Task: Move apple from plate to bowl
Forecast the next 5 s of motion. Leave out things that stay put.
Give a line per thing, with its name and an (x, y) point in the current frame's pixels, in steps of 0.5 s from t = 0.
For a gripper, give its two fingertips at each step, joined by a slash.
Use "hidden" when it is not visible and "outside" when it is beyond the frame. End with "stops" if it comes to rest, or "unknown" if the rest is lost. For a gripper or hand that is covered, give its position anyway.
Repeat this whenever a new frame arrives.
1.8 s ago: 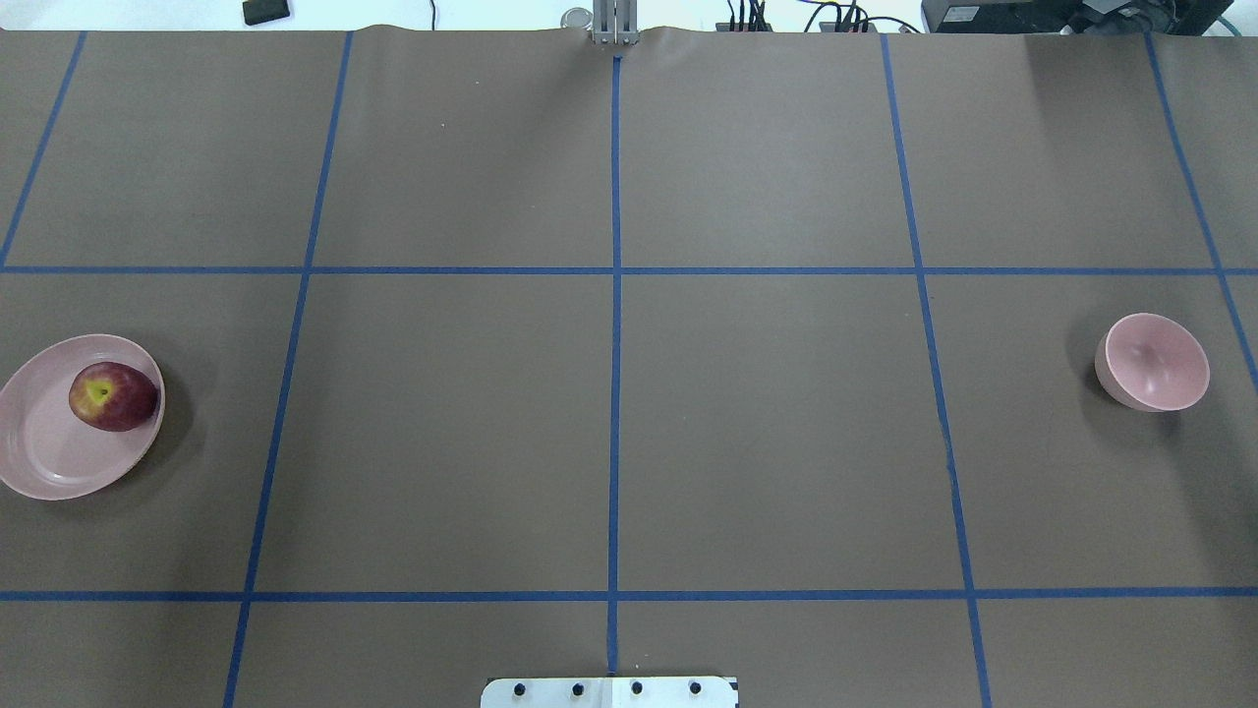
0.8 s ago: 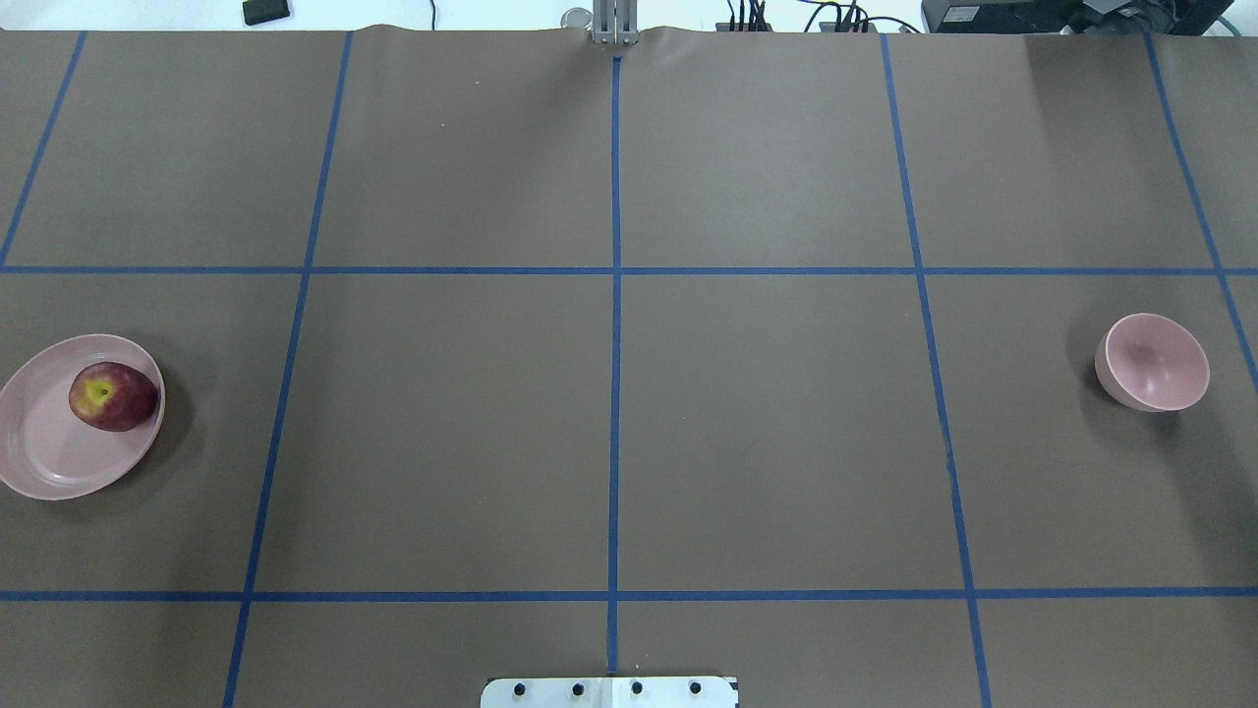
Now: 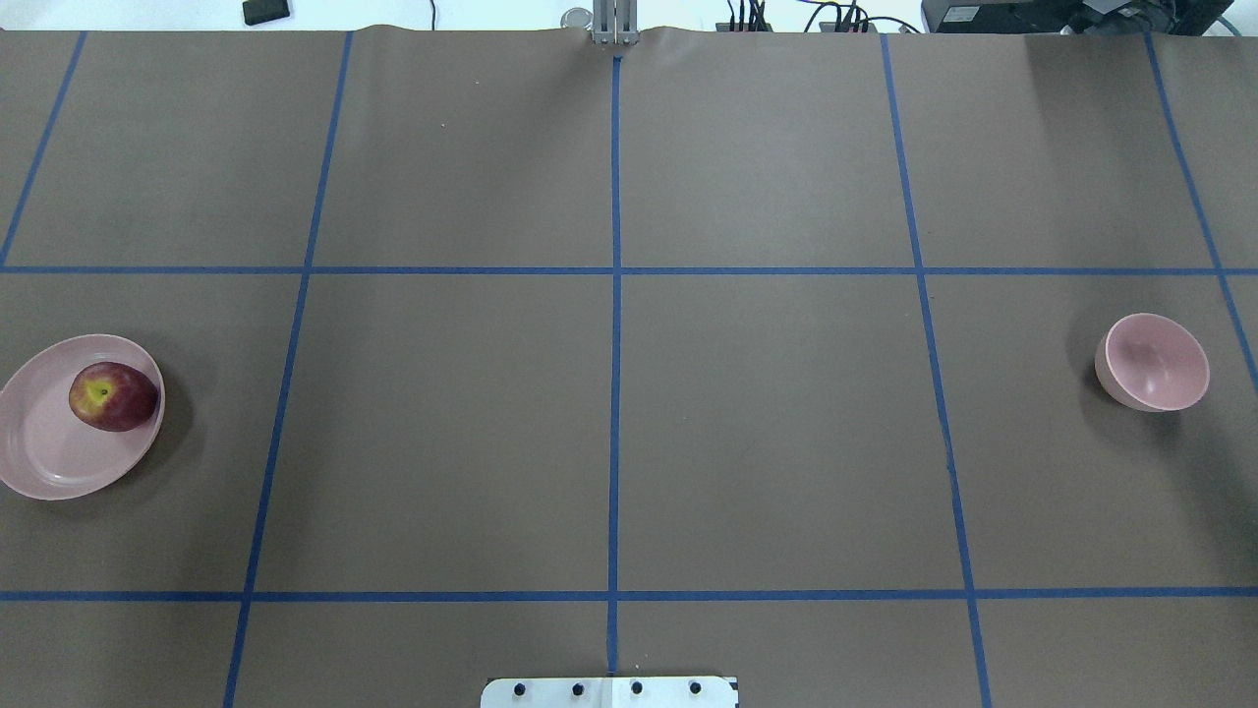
small pink bowl: (1152, 362) (1152, 362) (1152, 362) (1152, 362) (1152, 362) (1142, 331) (1114, 249) (1054, 172) (958, 153) (882, 160) (836, 178)
robot's left gripper: outside outside outside outside outside outside outside outside/(11, 312) outside/(77, 339) (37, 371)/(118, 368) (55, 388)/(135, 388)
robot's right gripper: outside (1231, 307)/outside (1204, 347)/outside (1177, 369)/(1233, 361) (1168, 374)/(1205, 367) (1172, 351)/(1174, 351) (1150, 262)/(1152, 262) (1098, 196)/(1101, 198) (992, 178)/(995, 179) (916, 193)/(919, 195) (878, 209)/(881, 210)

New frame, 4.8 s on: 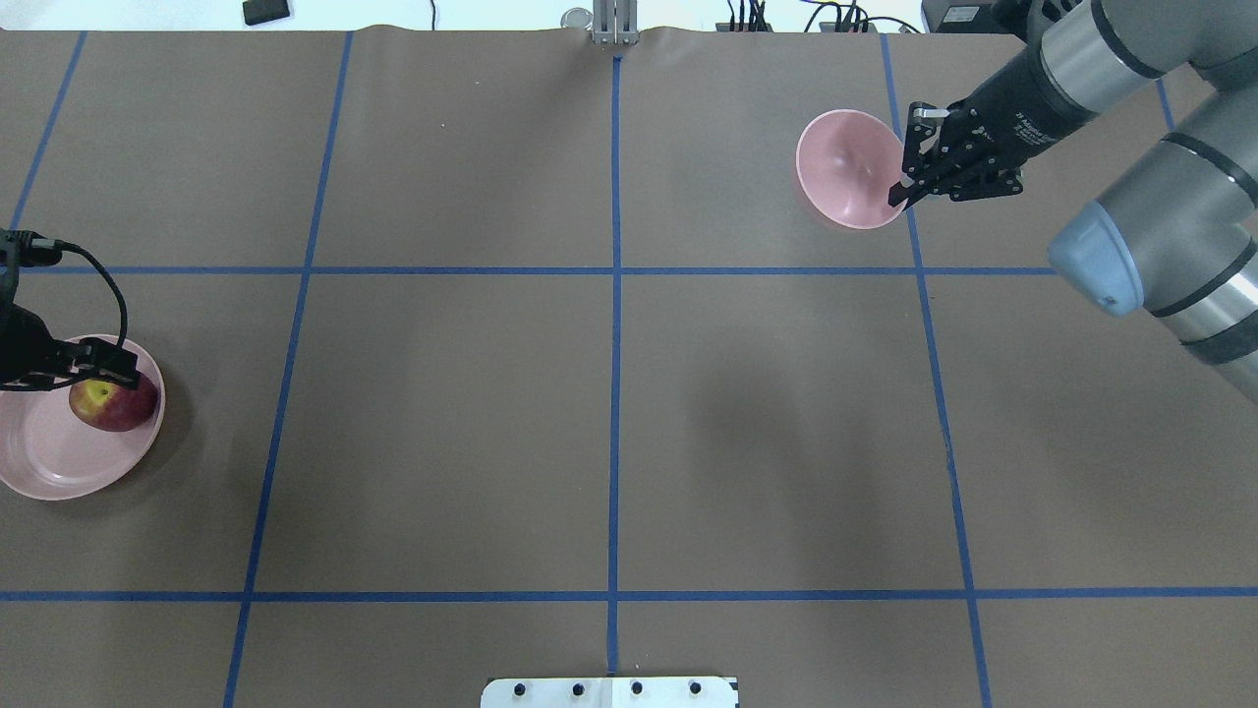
red apple: (112, 397) (112, 397) (112, 397) (105, 405) (93, 415) (92, 408) (104, 388) (110, 379) (147, 354) (280, 324) (490, 302)
small pink bowl: (851, 169) (818, 190) (794, 207) (791, 213) (785, 220) (738, 249) (673, 278) (638, 286) stops
robot's left gripper: (49, 381)/(130, 381) (57, 390)/(137, 391) (70, 384)/(148, 385) (82, 383)/(149, 384) (66, 406)/(128, 406) (71, 388)/(140, 386) (77, 372)/(148, 369) (81, 366)/(152, 363) (112, 339)/(187, 331) (252, 315)/(324, 298) (455, 302)/(520, 279)
robot's right gripper: (892, 202)/(895, 203) (857, 222)/(860, 223) (837, 237)/(840, 239) (833, 243)/(836, 244) (833, 246)/(836, 248) (786, 288)/(789, 289) (706, 296)/(709, 296) (673, 302)/(676, 303) (668, 304)/(676, 306) (640, 274)/(700, 293) (756, 228)/(826, 247)

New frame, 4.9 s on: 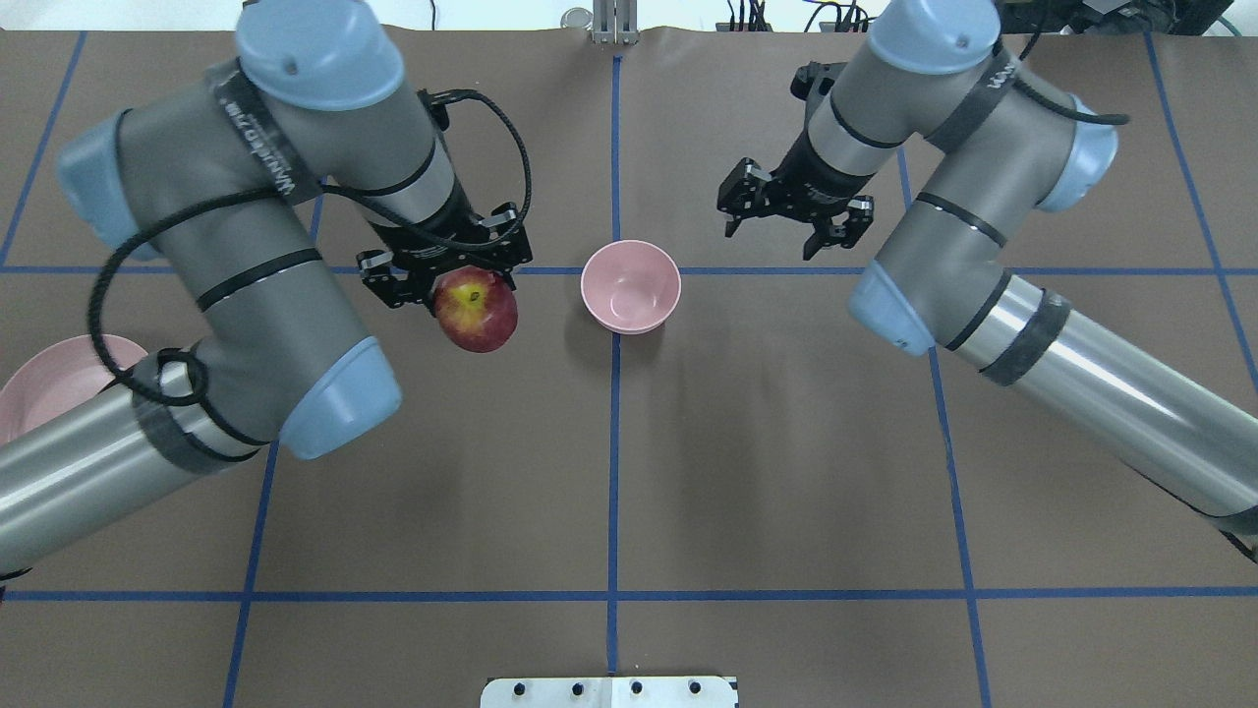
red apple: (474, 309) (582, 263) (610, 263) (623, 276) (633, 280) stops
robot's left gripper: (431, 307)/(497, 285) (548, 263)/(609, 240) (575, 262)/(631, 241) (584, 278)/(639, 259) (602, 278)/(656, 259) (604, 277)/(657, 258) (594, 266)/(661, 243) (464, 213)/(543, 211) (191, 150)/(277, 170) outside outside
robot's right gripper: (728, 233)/(798, 254) (896, 213)/(970, 219) (946, 219)/(1019, 221) (951, 221)/(1024, 222) (952, 218)/(1025, 219) (954, 216)/(1028, 218) (964, 218)/(1039, 217) (1026, 221)/(1104, 214) (1176, 218)/(1256, 209) outside outside

